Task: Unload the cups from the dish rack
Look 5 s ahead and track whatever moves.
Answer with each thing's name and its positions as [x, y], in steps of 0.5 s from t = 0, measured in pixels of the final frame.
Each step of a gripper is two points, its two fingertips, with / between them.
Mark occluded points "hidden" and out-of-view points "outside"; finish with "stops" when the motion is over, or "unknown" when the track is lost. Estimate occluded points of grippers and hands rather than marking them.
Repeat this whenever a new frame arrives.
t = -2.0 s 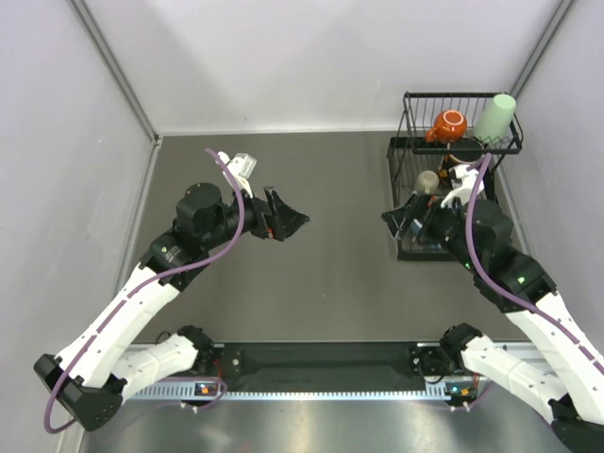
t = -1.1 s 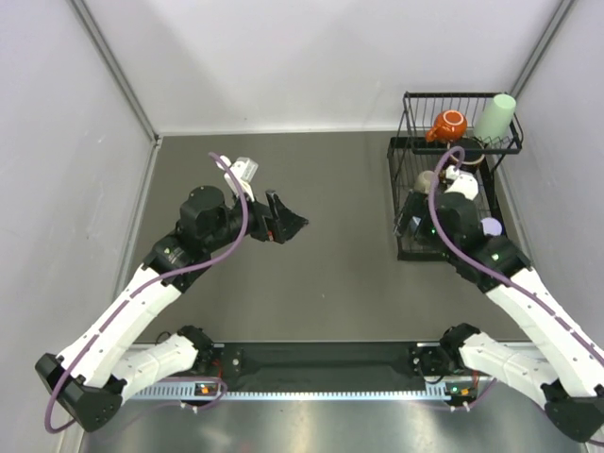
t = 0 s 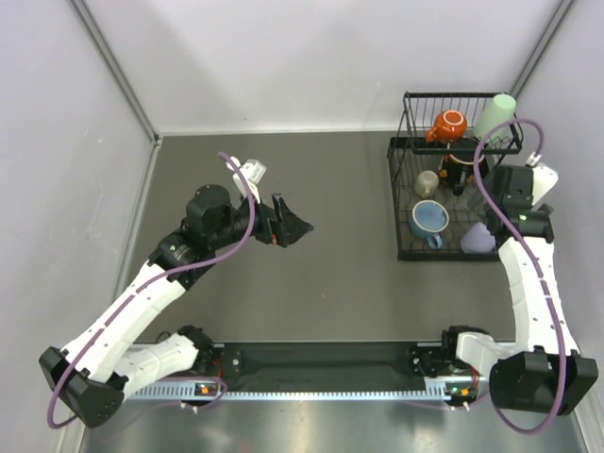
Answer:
lavender plastic cup: [481, 237] [481, 237] [481, 237] [481, 237] [481, 237] [479, 236] [493, 208] [428, 199] [362, 216] [344, 215] [336, 220]
robot's left gripper: [290, 219]/[313, 225] [286, 219]/[308, 227] [287, 222]/[309, 229] [286, 222]/[309, 229] [286, 223]/[309, 229] [285, 222]/[308, 228] [285, 221]/[308, 226] [293, 221]/[313, 227] [308, 218]/[322, 222] [315, 219]/[325, 221] [320, 219]/[323, 220]
robot's right gripper: [479, 206]/[511, 228] [490, 211]/[519, 234] [477, 221]/[506, 242] [478, 222]/[505, 241] [476, 222]/[502, 240] [479, 223]/[498, 236] [497, 192]/[518, 207] [439, 184]/[453, 196] [368, 206]/[373, 210] [354, 205]/[354, 206] [345, 209]/[345, 210]

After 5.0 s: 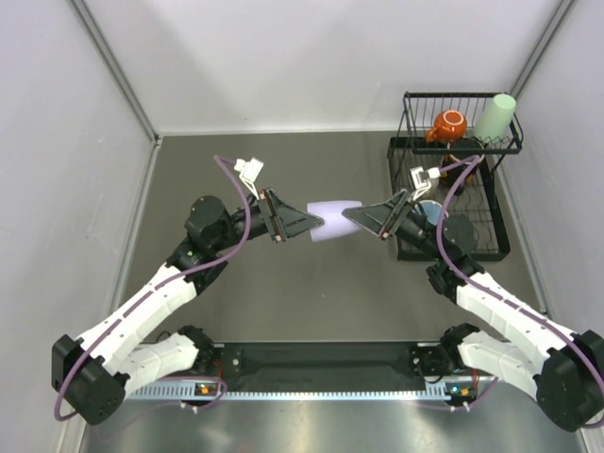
lavender plastic cup: [335, 220] [306, 196] [272, 175] [219, 168] [212, 173] stops
robot's left gripper: [320, 219]/[323, 220] [314, 217]/[314, 217] [281, 178]/[281, 178] [223, 168]/[223, 168] [219, 177]/[219, 177] [217, 174]/[224, 173] [208, 158]/[232, 154] [240, 163]/[269, 160] [312, 195]/[330, 196] [318, 220]/[333, 221] [320, 224]/[336, 224]
robot's right gripper: [344, 210]/[344, 211] [345, 213]/[354, 213] [366, 221]/[383, 217] [373, 236]/[395, 233] [376, 239]/[402, 235] [381, 245]/[410, 240] [379, 245]/[408, 242] [378, 208]/[410, 210] [395, 155]/[432, 160] [422, 209]/[455, 218] [419, 234]/[450, 238]

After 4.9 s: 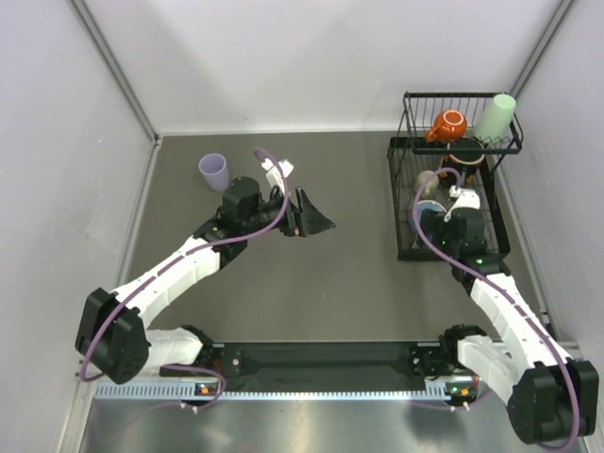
blue ceramic mug: [428, 222] [429, 222] [429, 221] [428, 220] [429, 219] [430, 218] [437, 212] [429, 204] [390, 202] [359, 202] [339, 205]
robot's left gripper: [320, 224]/[335, 224] [321, 225]/[337, 225] [321, 225]/[337, 225] [321, 225]/[337, 225] [321, 225]/[337, 225] [320, 224]/[336, 224] [320, 220]/[336, 219] [321, 213]/[337, 213] [330, 220]/[341, 216] [341, 217]/[344, 211] [339, 213]/[339, 213]
robot's right gripper: [419, 234]/[450, 238] [423, 231]/[452, 234] [420, 234]/[443, 236] [422, 235]/[436, 236] [425, 237]/[432, 237] [426, 235]/[429, 236] [434, 228]/[437, 229] [435, 219]/[438, 220] [397, 215]/[399, 215] [355, 219]/[356, 219] [338, 225]/[339, 225]

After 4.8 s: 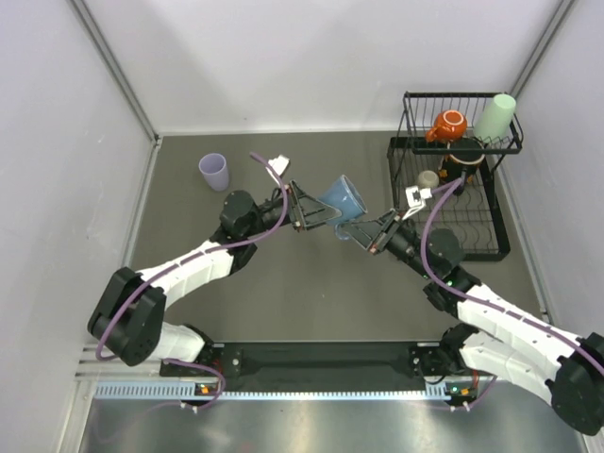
blue ceramic mug: [342, 203] [335, 210] [303, 187] [279, 176] [277, 176] [278, 177] [276, 175] [275, 175] [279, 177] [285, 177] [287, 177]
robot's left gripper: [341, 215]/[341, 212] [337, 215]/[337, 215] [322, 189]/[323, 189] [281, 185]/[283, 185] [288, 176]/[290, 177] [289, 182]/[291, 182] [284, 180]/[286, 180] [285, 178]/[287, 178] [284, 179]/[289, 179] [282, 174]/[291, 175] [284, 162]/[300, 162]
robot's right gripper: [342, 223]/[343, 223] [335, 229]/[341, 229] [347, 231]/[365, 225] [359, 239]/[381, 232] [374, 241]/[399, 236] [375, 240]/[400, 235] [374, 242]/[399, 237] [376, 241]/[402, 237] [377, 241]/[402, 237] [378, 239]/[404, 236] [383, 233]/[410, 233]

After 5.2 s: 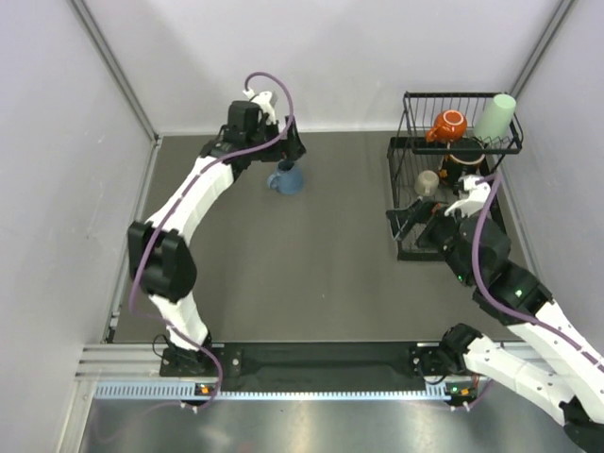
light green plastic cup: [494, 119] [494, 119] [494, 119] [494, 119] [494, 119] [494, 119] [494, 119] [493, 117] [497, 101] [462, 96] [373, 134]
robot's left gripper: [277, 152]/[304, 150] [272, 186]/[296, 185] [274, 214]/[294, 216] [270, 224]/[293, 229] [263, 220]/[288, 227] [261, 222]/[286, 227] [260, 222]/[285, 228] [259, 222]/[285, 228] [260, 221]/[285, 227] [277, 217]/[297, 219] [291, 189]/[301, 190]
robot's right gripper: [389, 210]/[421, 213] [417, 183]/[454, 189] [463, 125]/[502, 138] [486, 108]/[522, 124] [486, 111]/[523, 121] [483, 112]/[519, 118] [485, 111]/[514, 114] [485, 109]/[507, 109] [501, 92]/[525, 96] [475, 68]/[495, 76] [367, 136]/[377, 140]

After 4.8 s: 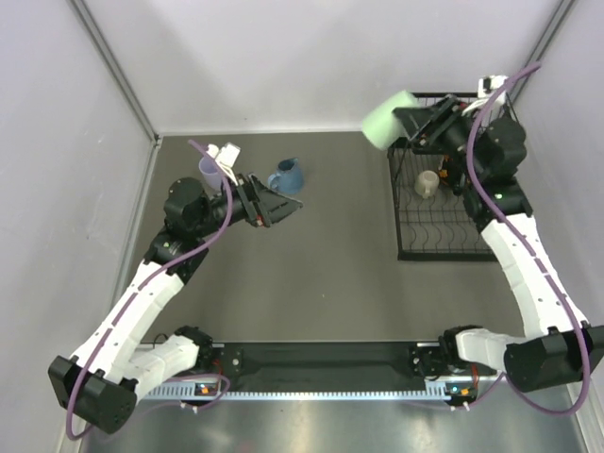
light green plastic cup: [390, 120] [348, 154] [318, 180] [314, 186] [288, 184] [230, 198] [193, 216] [189, 223] [175, 179] [184, 157] [199, 156]
robot's left gripper: [289, 201]/[303, 202] [297, 181]/[302, 181] [304, 184]/[307, 181] [306, 182]/[306, 182] [290, 184]/[290, 184] [231, 185]/[231, 185] [199, 209]/[199, 209] [197, 218]/[202, 214] [191, 191]/[192, 190] [196, 145]/[197, 145] [213, 154]/[214, 154]
robot's right gripper: [397, 110]/[411, 113] [340, 160]/[344, 161] [330, 174]/[331, 176] [328, 183]/[330, 184] [336, 192]/[348, 190] [351, 200]/[370, 195] [371, 202]/[394, 196] [372, 204]/[396, 199] stops

